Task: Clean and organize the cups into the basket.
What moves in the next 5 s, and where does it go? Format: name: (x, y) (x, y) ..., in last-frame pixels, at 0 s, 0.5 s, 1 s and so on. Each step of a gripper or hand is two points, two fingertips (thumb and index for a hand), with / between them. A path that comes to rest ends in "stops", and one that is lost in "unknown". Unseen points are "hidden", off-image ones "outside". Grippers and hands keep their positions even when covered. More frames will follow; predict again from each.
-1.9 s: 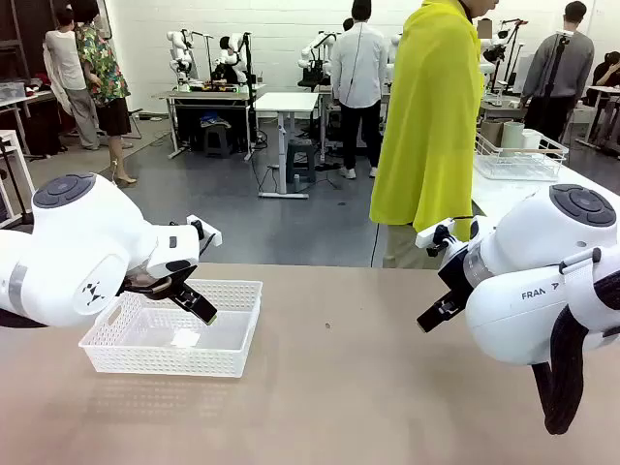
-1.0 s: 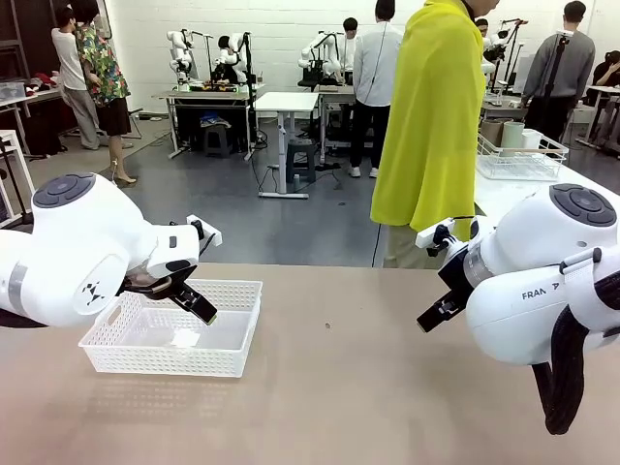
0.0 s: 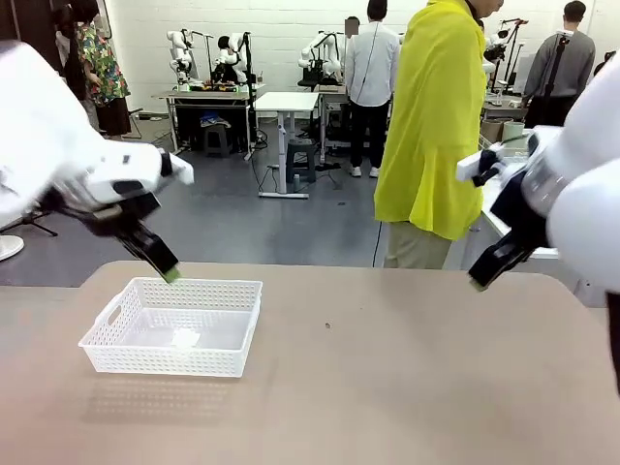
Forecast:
brown cup: (491, 137) hidden hidden (489, 124) (502, 112) hidden hidden hidden hidden hidden hidden
blue cloth: hidden hidden hidden (567, 207) (551, 152) (531, 121) (520, 128) (528, 116) (523, 132) (518, 122) (521, 158)
hand on the right: outside (556, 203)/(564, 207) (558, 201)/(565, 205) (560, 198)/(568, 201) (553, 117)/(562, 126) (529, 91)/(539, 96) (518, 95)/(528, 100) (535, 88)/(544, 93) (520, 90)/(526, 95) (541, 86)/(548, 93) (535, 95)/(544, 106)
robot's left gripper: (172, 278)/(142, 254) (160, 272)/(130, 246) (98, 246)/(88, 255) outside/(5, 269) outside outside stops
robot's right gripper: (520, 258)/(479, 285) (542, 249)/(499, 279) (607, 258)/(589, 247) outside outside outside outside stops

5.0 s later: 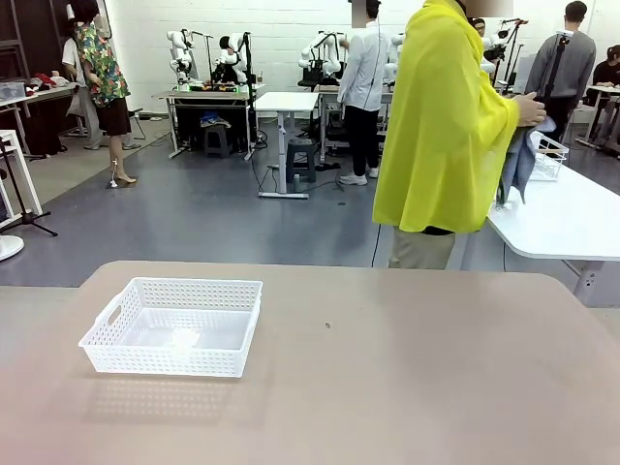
brown cup: hidden hidden (554, 236) (479, 324) stops
blue cloth: (521, 158) (518, 166) (525, 163) (512, 173) (506, 166) (484, 161) (482, 158) (484, 158) (503, 155) (516, 151) (518, 144)
hand on the left: outside outside (531, 134)/(537, 141) (528, 135)/(533, 142) (514, 125)/(519, 132) (497, 115)/(501, 120) (493, 110)/(498, 115) (494, 109)/(500, 114) outside outside outside
hand on the right: (535, 95)/(544, 106) (550, 128)/(563, 140) (551, 201)/(564, 219) (487, 276)/(466, 301) (562, 179)/(571, 187) (505, 121)/(510, 132) (499, 115)/(507, 124) (504, 117)/(512, 125) (517, 112)/(523, 118) (527, 109)/(532, 115) (526, 108)/(531, 114)
robot's left gripper: outside outside outside outside outside (7, 235)/outside (62, 262)/(23, 273) (76, 270)/(35, 281) (97, 280)/(56, 288) (128, 282)/(88, 289) (132, 281)/(92, 290)
robot's right gripper: outside outside outside outside outside outside outside/(611, 287) (610, 295)/(594, 295) (565, 297)/(568, 320) (526, 314)/(542, 344) (522, 313)/(538, 342)

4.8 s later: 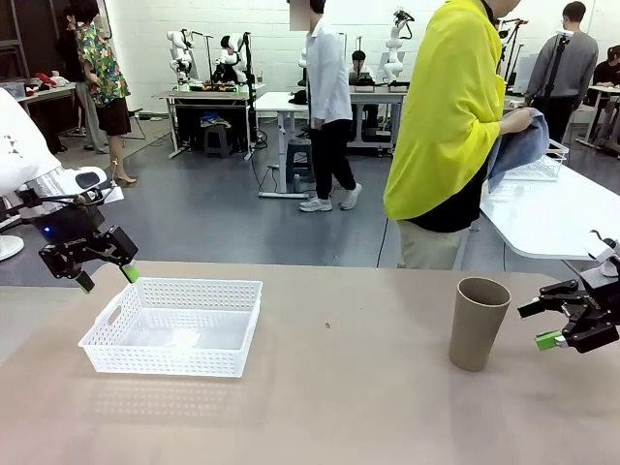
blue cloth: (516, 147) (521, 140) (526, 133) (529, 127) (527, 125) (527, 126) (522, 125) (520, 125) (524, 126) (527, 127) (529, 128)
hand on the right: (528, 110)/(533, 116) (523, 105)/(529, 112) (518, 99)/(526, 107) (514, 95)/(523, 104) (514, 95)/(522, 104) (510, 97)/(519, 105) (511, 96)/(518, 104) (514, 95)/(519, 103) stops
robot's left gripper: (132, 281)/(92, 290) (133, 282)/(94, 290) (138, 293)/(100, 299) (139, 301)/(102, 307) (139, 300)/(102, 306) (139, 301)/(102, 305) (137, 317)/(99, 318) (131, 326)/(91, 324) (119, 329)/(88, 327) (107, 333)/(97, 333) (104, 335)/(101, 335)
robot's right gripper: (522, 315)/(537, 344) (522, 312)/(538, 342) (512, 312)/(526, 339) (491, 315)/(501, 340) (477, 321)/(489, 347) (460, 325)/(474, 352) (456, 329)/(470, 356) (455, 332)/(468, 356) (455, 337)/(463, 352) (456, 340)/(461, 349) (456, 344)/(458, 346)

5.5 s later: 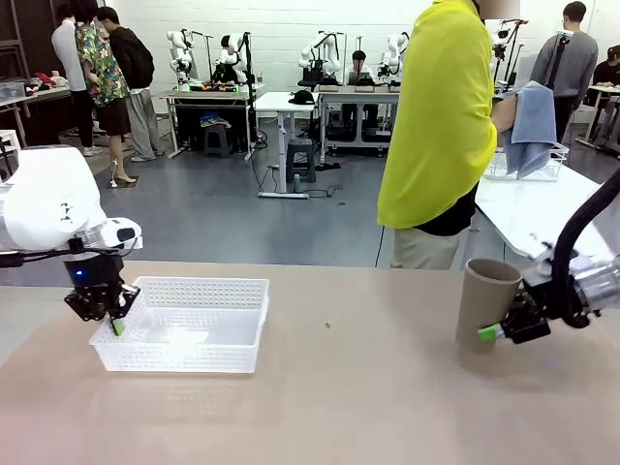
white plastic basket: (183, 325) (235, 316) (264, 316) (287, 324) (297, 330) stops
brown cup: (487, 304) (555, 215) (580, 179) (590, 141) (594, 129) (564, 142) (466, 178) (398, 223) (384, 248) (363, 262) (330, 275)
blue cloth: (528, 128) (529, 124) (527, 125) (525, 125) (527, 128) (529, 130) hidden (520, 140) (519, 145) (516, 149) hidden
robot's left gripper: (116, 333)/(113, 333) (166, 323)/(163, 323) (195, 321)/(192, 321) (217, 329)/(214, 328) (225, 332)/(222, 332) stops
robot's right gripper: (467, 314)/(478, 336) (528, 228)/(535, 250) (557, 195)/(562, 216) (572, 157)/(574, 174) (573, 158)/(574, 172) (573, 155)/(574, 171) (446, 192)/(451, 219) (405, 249)/(411, 275) (397, 253)/(404, 279) (377, 269)/(386, 295) (344, 276)/(351, 301)

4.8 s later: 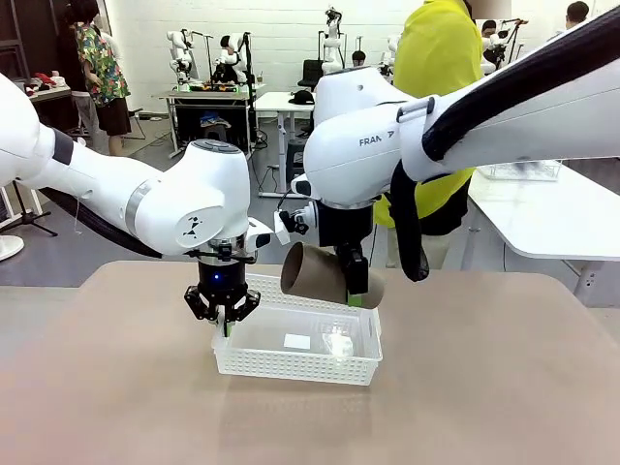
brown cup: (331, 277) (328, 276) (326, 290) (331, 301) (328, 315) (325, 328) (327, 339) stops
green cup: hidden hidden hidden hidden hidden hidden hidden hidden hidden (499, 120) (512, 142)
blue cloth: hidden (499, 152) (496, 150) hidden hidden hidden hidden (497, 155) hidden (505, 157) (512, 158)
hand on the right: outside outside outside outside outside outside outside outside outside (523, 96)/(538, 114) (515, 120)/(535, 133)
robot's right gripper: (347, 278)/(355, 304) (341, 277)/(346, 301) (338, 294)/(340, 318) (343, 306)/(345, 331) (341, 325)/(344, 350) (338, 336)/(340, 358) (336, 333)/(340, 357) (343, 294)/(346, 320) (442, 247)/(460, 279) (525, 277)/(548, 309) (576, 293)/(599, 329)

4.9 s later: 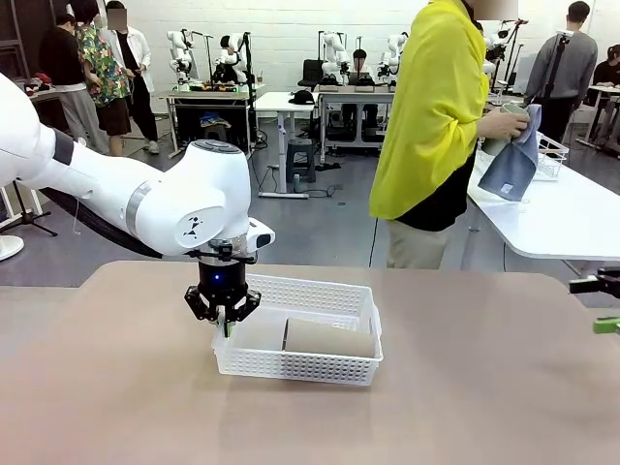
green cup: (504, 129) (547, 196) (478, 327) (478, 327) (478, 327) (478, 327) (478, 327) (473, 326) (472, 326) (480, 297) (489, 254)
blue cloth: (511, 158) (512, 161) (523, 165) (515, 159) (504, 153) (489, 147) (492, 148) (506, 156) (516, 149) (522, 139) (528, 126)
hand on the left: outside (523, 113)/(529, 121) (532, 114)/(538, 124) (523, 109)/(527, 119) (511, 107)/(514, 114) (493, 107)/(498, 112) (494, 105)/(499, 110) (517, 108)/(523, 111) outside outside outside
hand on the right: (508, 108)/(529, 118) (545, 169)/(561, 194) (502, 286)/(454, 313) (534, 200)/(523, 216) (539, 139)/(550, 147) (504, 114)/(511, 120) (508, 112)/(516, 119) (529, 110)/(536, 117) (533, 108)/(541, 116) (529, 96)/(538, 103) (523, 84)/(535, 91)
robot's right gripper: (571, 289)/(593, 325) (567, 288)/(590, 324) (568, 287)/(590, 324) (568, 287)/(590, 324) (530, 310)/(550, 343) (511, 311)/(526, 340) (486, 320)/(503, 347) (468, 326)/(486, 352) (452, 335)/(468, 355) (456, 339)/(464, 349) (468, 262)/(485, 279)

